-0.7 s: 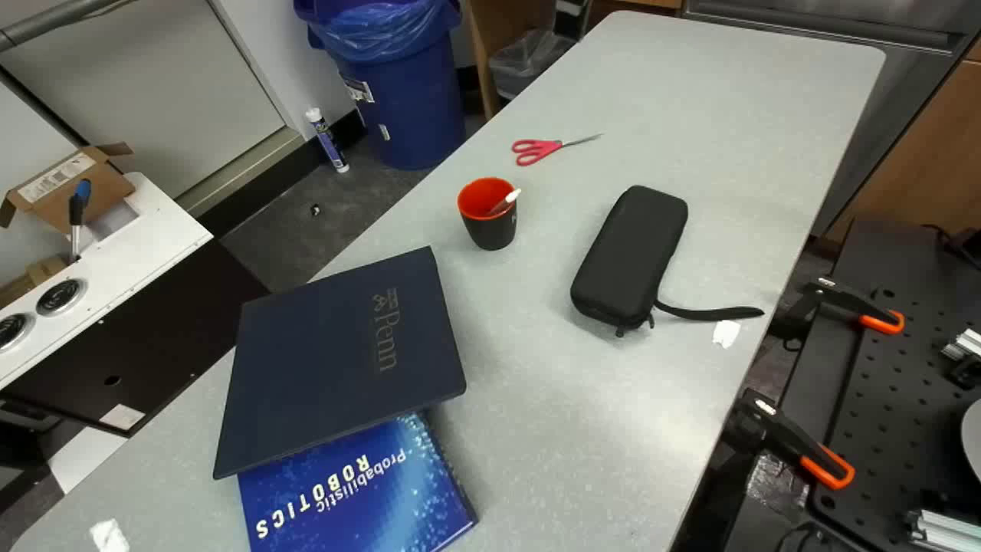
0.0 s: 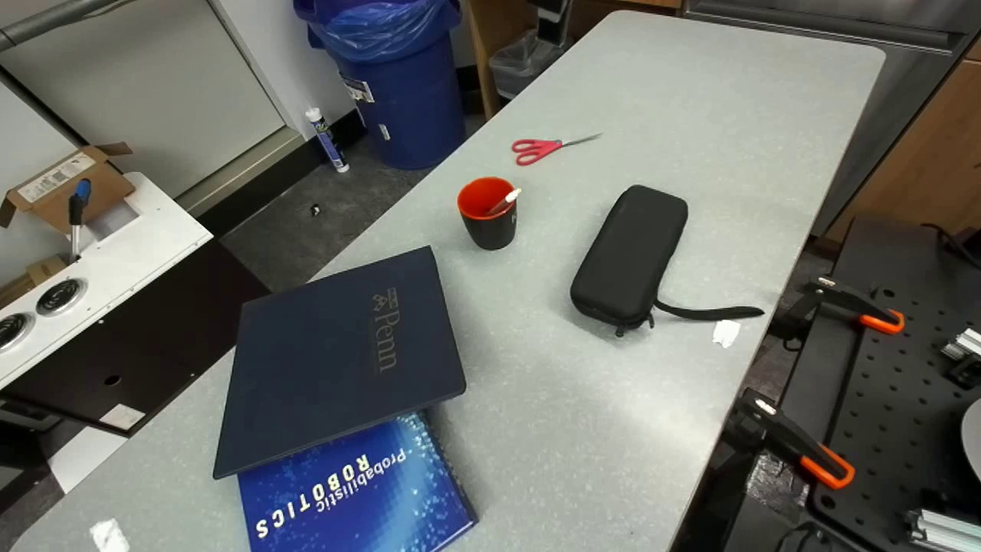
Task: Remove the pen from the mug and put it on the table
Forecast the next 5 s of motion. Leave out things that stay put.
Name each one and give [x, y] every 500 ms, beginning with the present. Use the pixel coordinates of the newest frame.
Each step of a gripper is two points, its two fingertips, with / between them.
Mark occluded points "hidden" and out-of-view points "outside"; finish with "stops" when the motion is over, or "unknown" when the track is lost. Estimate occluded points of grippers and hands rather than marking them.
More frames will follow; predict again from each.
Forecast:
grey and white pen: [501, 204] [501, 204] [501, 204] [501, 204] [501, 204] [501, 204] [501, 204] [501, 204] [500, 203] [503, 189] [523, 183]
gripper: outside/[552, 36] [560, 12]/[524, 62] [557, 18]/[523, 69] [520, 111]/[489, 157] [516, 153]/[487, 197] [529, 151]/[499, 194] [538, 167]/[510, 208] [529, 181]/[510, 209] [516, 197]/[512, 203] [516, 183]/[512, 189] [555, 168]/[551, 175]

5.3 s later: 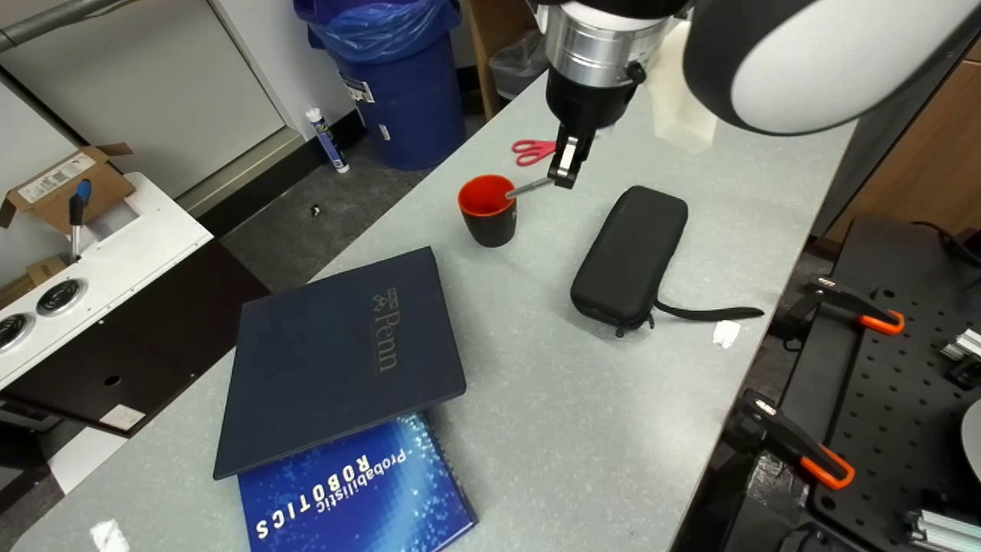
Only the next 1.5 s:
grey and white pen: [538, 184] [514, 239] [491, 280] [486, 299]
gripper: [566, 175]/[563, 183] [539, 229]/[537, 238] [516, 272]/[514, 280] [509, 281]/[499, 317]

